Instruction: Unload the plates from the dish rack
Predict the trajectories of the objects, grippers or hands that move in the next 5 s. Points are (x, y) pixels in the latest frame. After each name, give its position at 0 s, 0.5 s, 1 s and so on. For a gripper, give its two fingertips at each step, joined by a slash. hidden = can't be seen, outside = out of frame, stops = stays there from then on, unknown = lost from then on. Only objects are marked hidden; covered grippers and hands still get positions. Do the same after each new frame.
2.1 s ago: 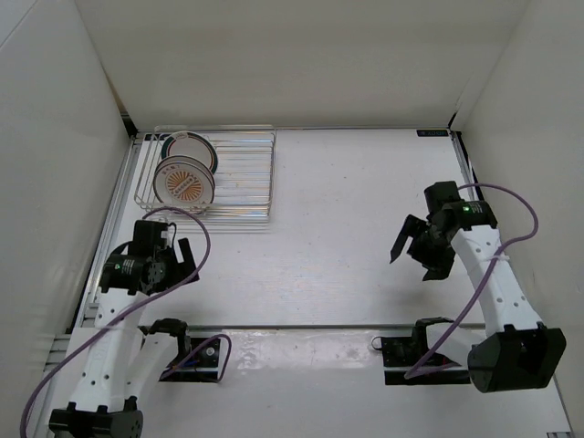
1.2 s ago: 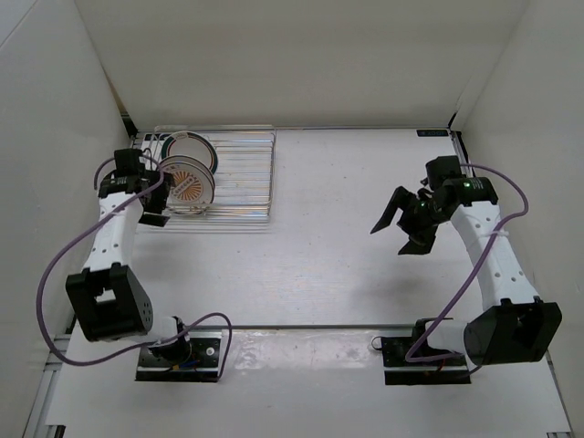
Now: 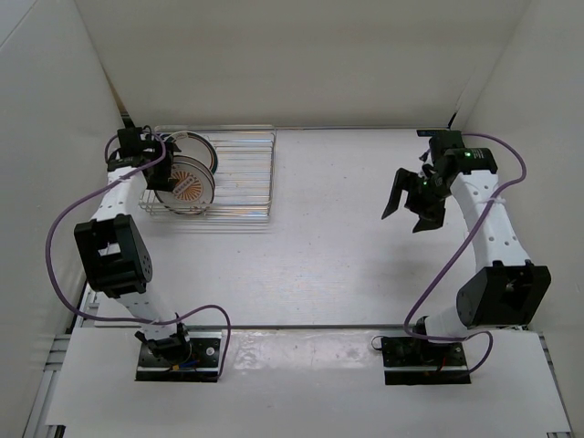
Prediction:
white plate with orange sunburst: (183, 185) (183, 185) (183, 185) (183, 185) (183, 185) (183, 186) (185, 187) (184, 167) (175, 168) (161, 224) (155, 269)
robot's left gripper: (177, 179)/(179, 152) (175, 176)/(178, 149) (175, 175)/(177, 148) (179, 183)/(181, 157) (182, 182)/(183, 162) (180, 171)/(180, 164) (180, 173)/(180, 172) (177, 161)/(177, 161) (158, 123)/(158, 123) (157, 210)/(157, 209) (162, 243)/(162, 243)
robot's right gripper: (383, 217)/(412, 230) (385, 218)/(414, 232) (386, 222)/(414, 235) (386, 224)/(415, 237) (387, 224)/(415, 237) (387, 228)/(415, 242) (384, 234)/(412, 248) (384, 236)/(412, 250) (380, 236)/(408, 250) (373, 229)/(400, 244) (372, 224)/(398, 240)

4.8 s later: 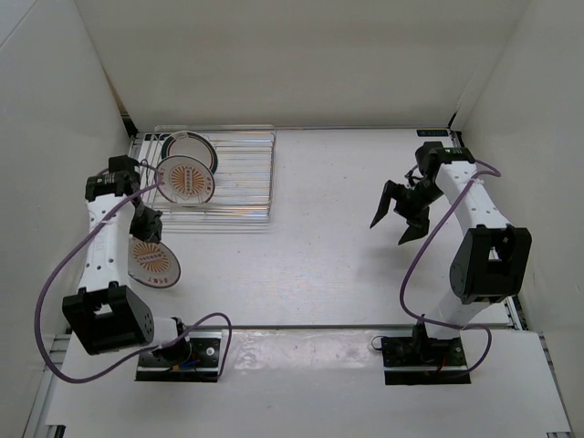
white plate with orange sunburst: (151, 262) (161, 278) (166, 276) stops
white plate with orange sunburst: (184, 180) (184, 180) (184, 180) (184, 180) (184, 180) (184, 180) (184, 181) (182, 179) (167, 153) (159, 200) (156, 250)
robot's left gripper: (157, 241)/(157, 241) (173, 253)/(173, 253) (169, 252)/(184, 234) (166, 199)/(176, 172) (186, 172)/(189, 144) (183, 175)/(186, 151) (185, 170)/(187, 158) (182, 163)/(182, 162) (163, 135)/(163, 134) (149, 155)/(150, 154) (167, 230)/(168, 229)
robot's right gripper: (372, 227)/(398, 243) (375, 222)/(400, 239) (379, 219)/(403, 238) (380, 219)/(404, 239) (380, 219)/(404, 238) (381, 219)/(405, 238) (383, 218)/(407, 238) (383, 219)/(406, 239) stops

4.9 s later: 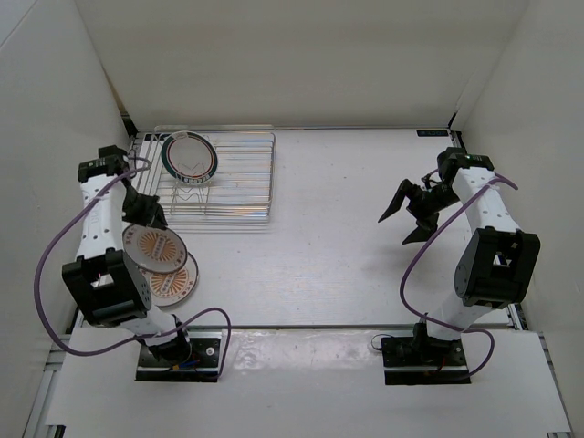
white plate with orange sunburst: (155, 248) (162, 258) (169, 264) (172, 270) (167, 273) stops
green-rimmed white plate: (189, 158) (189, 158) (189, 158) (189, 158) (189, 158) (189, 158) (189, 158) (189, 158) (189, 158) (190, 155) (188, 127)
robot's left gripper: (164, 227)/(165, 226) (173, 235)/(173, 234) (177, 241)/(180, 234) (170, 238)/(179, 220) (170, 219)/(178, 200) (187, 148)/(186, 118) (184, 139)/(183, 111) (186, 146)/(184, 123) (187, 145)/(186, 133) (184, 141)/(183, 137) (180, 122)/(179, 120)

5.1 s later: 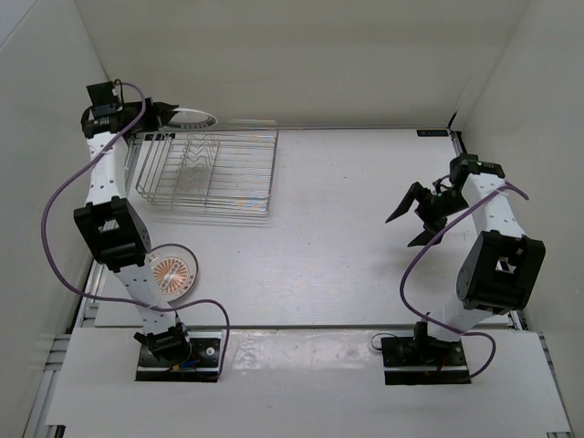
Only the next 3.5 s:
green-rimmed white plate: (187, 119) (267, 169) (291, 240) (270, 251) (266, 260) stops
robot's left gripper: (179, 109)/(179, 107) (270, 165)/(272, 164) (301, 246)/(302, 247) (278, 270)/(279, 271) (265, 265)/(290, 280) (225, 244)/(259, 256) (175, 267)/(208, 278) (171, 269)/(204, 281)
robot's right gripper: (387, 222)/(407, 244) (384, 237)/(405, 259) (378, 260)/(403, 279) (378, 278)/(407, 290) (379, 279)/(409, 290) (396, 282)/(396, 282) (378, 256)/(403, 267) (377, 251)/(404, 264)

